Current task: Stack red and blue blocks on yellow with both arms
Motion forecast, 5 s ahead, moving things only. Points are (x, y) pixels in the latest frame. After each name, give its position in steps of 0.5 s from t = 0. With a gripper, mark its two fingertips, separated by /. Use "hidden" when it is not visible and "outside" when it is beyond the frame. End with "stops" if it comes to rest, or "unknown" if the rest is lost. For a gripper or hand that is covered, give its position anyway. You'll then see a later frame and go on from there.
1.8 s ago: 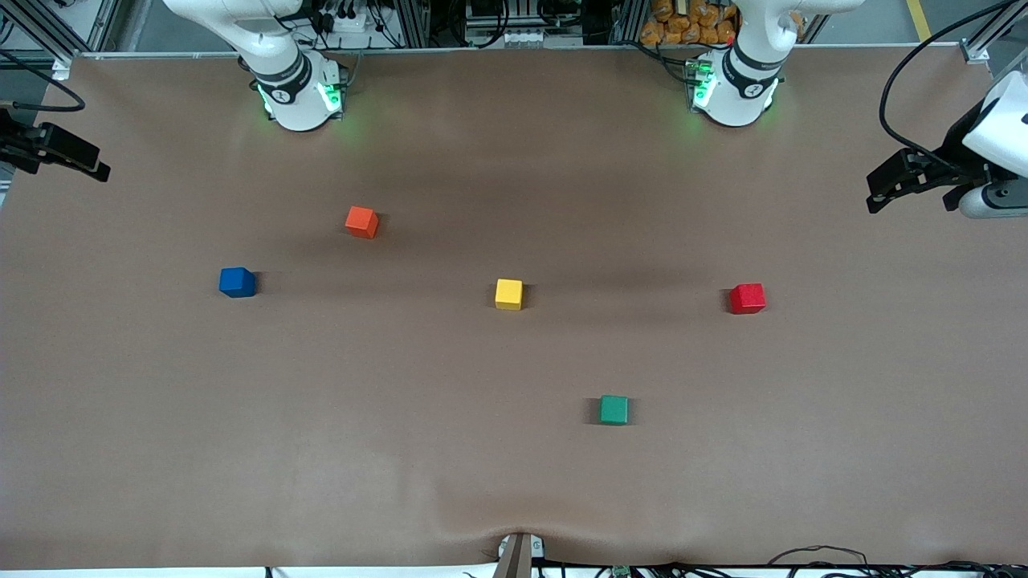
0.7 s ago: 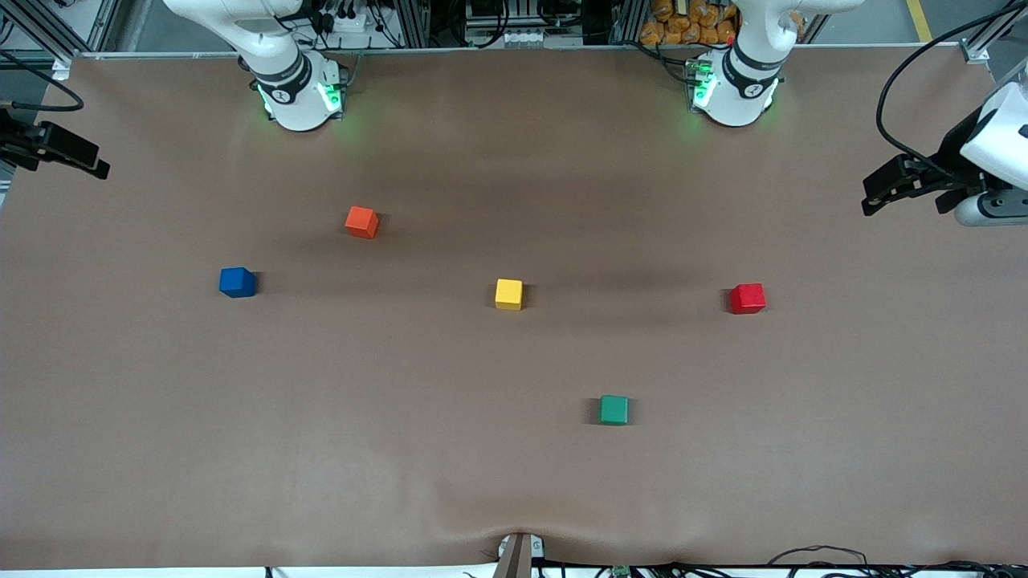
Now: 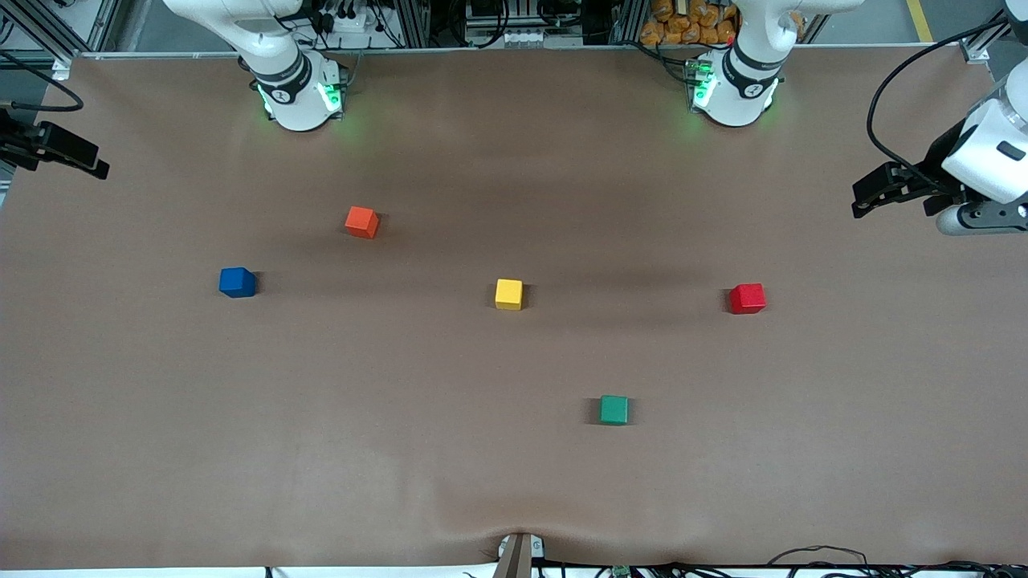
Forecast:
robot's left gripper: (860, 216)/(927, 212) (844, 222)/(907, 218) (821, 233)/(879, 229) (799, 255)/(853, 252) (792, 268)/(844, 265) (784, 282)/(834, 279) (780, 284)/(829, 280) (781, 299)/(829, 295) (781, 307)/(828, 303) (776, 317)/(821, 313) (769, 322)/(814, 318)

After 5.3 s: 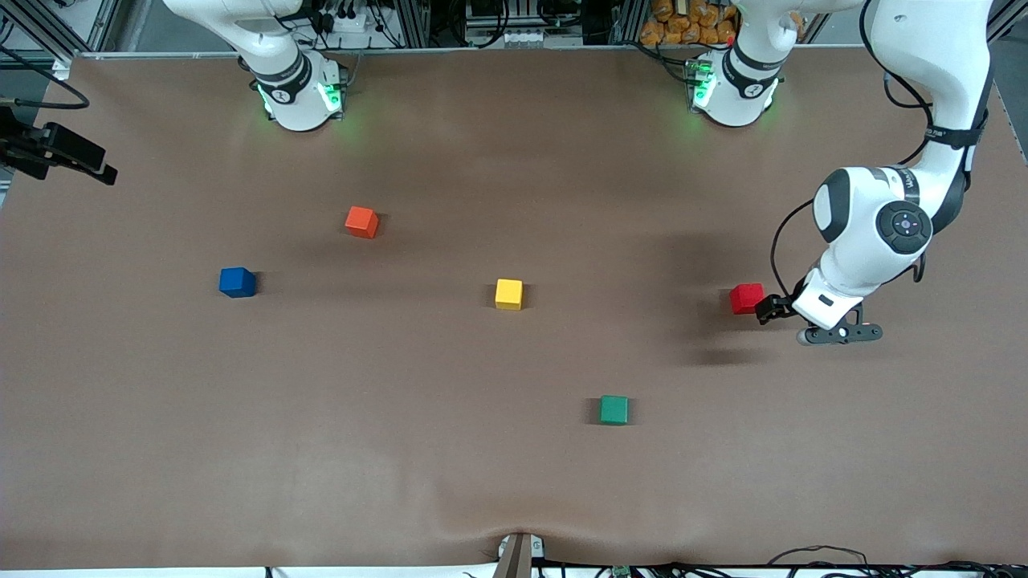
red block: (747, 299) (747, 299) (747, 299) (750, 300) (755, 301) (721, 288) (646, 284) (571, 280) (512, 277) stops
robot's left gripper: (765, 323)/(809, 319) (740, 310)/(782, 305) (738, 302)/(779, 297) (740, 302)/(763, 299) (750, 303)/(776, 300) (710, 287)/(739, 287) (614, 276)/(642, 277) (515, 270)/(541, 272) (498, 277)/(524, 279) stops

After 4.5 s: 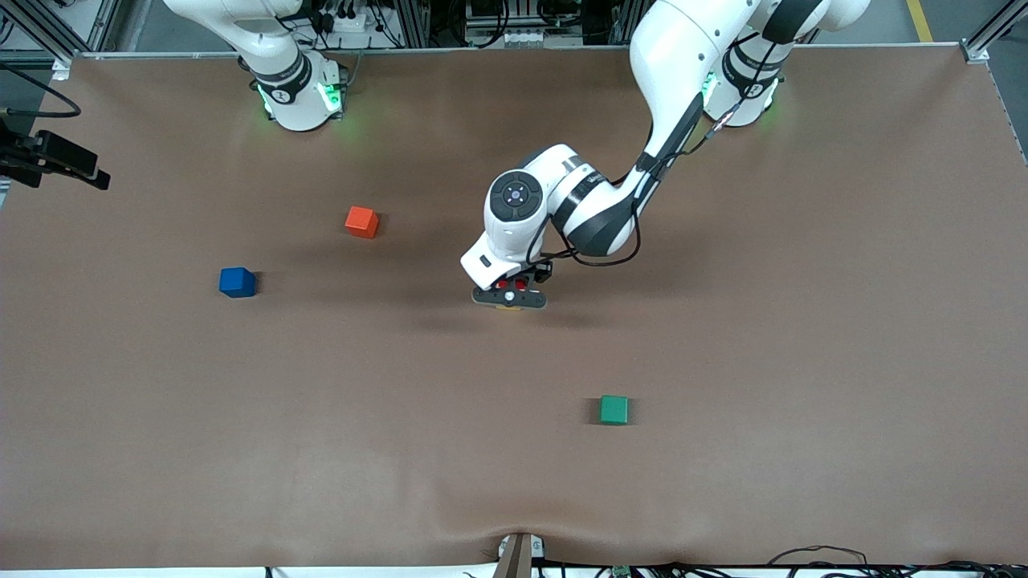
robot's left gripper: (498, 283)/(524, 285) (497, 285)/(523, 287) (496, 284)/(521, 286) (496, 285)/(521, 287) (490, 285)/(528, 287) (487, 286)/(531, 285) (489, 275)/(538, 271) (563, 275)/(620, 266) (740, 268)/(801, 251) (861, 235)/(928, 224) (884, 207)/(950, 203)
robot's right gripper: (42, 181)/(105, 183) (40, 182)/(103, 184) (45, 187)/(108, 190) (44, 197)/(104, 201) (54, 222)/(109, 230) (104, 258)/(153, 265) (173, 284)/(215, 291) (204, 291)/(244, 288) (195, 282)/(233, 281) (212, 283)/(249, 283) (227, 284)/(248, 283)

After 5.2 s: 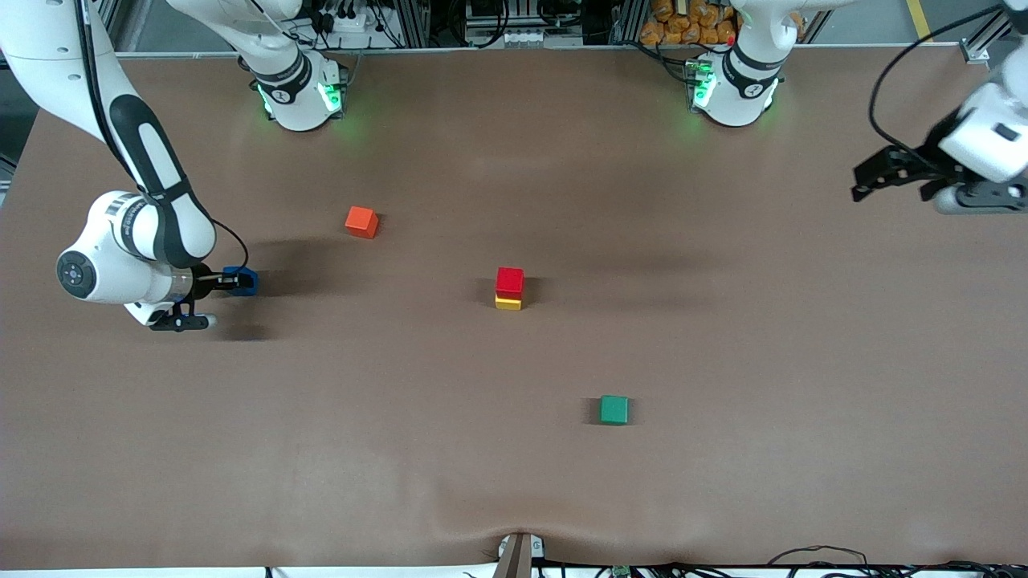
blue block: (241, 281) (242, 274) (310, 257) (411, 241) (460, 261) (508, 281) stops
robot's left gripper: (861, 201)/(924, 198) (835, 192)/(898, 189) (839, 191)/(902, 187) (841, 190)/(904, 186) (842, 190)/(905, 186) (843, 192)/(905, 187) (843, 192)/(906, 188) (846, 194)/(909, 190) (848, 195)/(911, 191) (855, 198)/(919, 193) (857, 190)/(922, 186)
robot's right gripper: (227, 283)/(248, 282) (228, 278)/(251, 275) (278, 247)/(306, 245) (403, 239)/(434, 239) (470, 270)/(498, 271) (497, 281)/(523, 281) (494, 272)/(520, 273) (495, 274)/(521, 275) (490, 275)/(526, 276) (443, 272)/(492, 276) (302, 250)/(356, 263)

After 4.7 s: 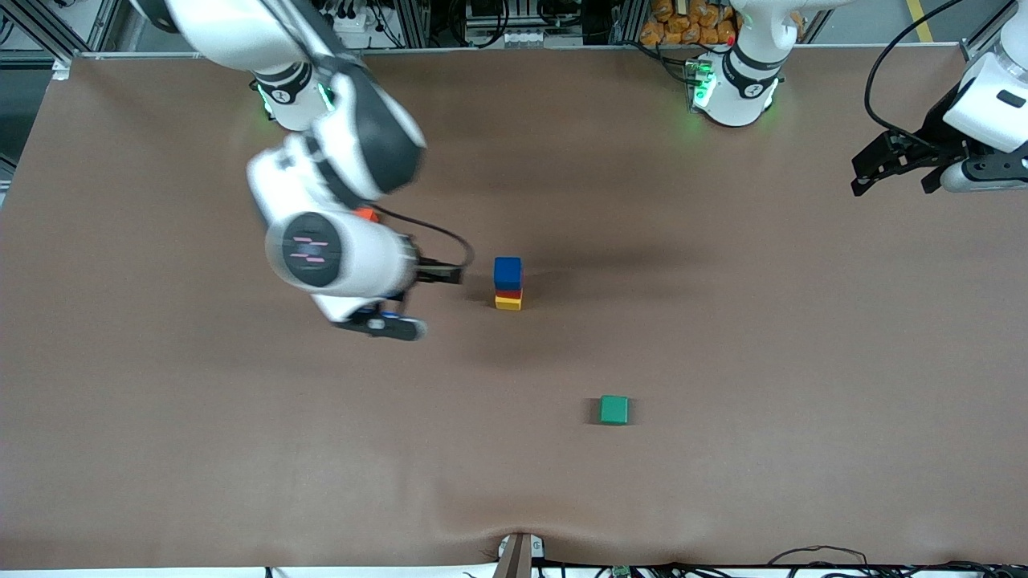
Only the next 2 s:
robot's left gripper: (859, 195)/(925, 190) (859, 187)/(926, 183) (856, 176)/(924, 175) stops
robot's right gripper: (399, 265)/(451, 273) (217, 245)/(271, 260) (51, 217)/(118, 231) (73, 187)/(133, 197) (41, 164)/(106, 174)

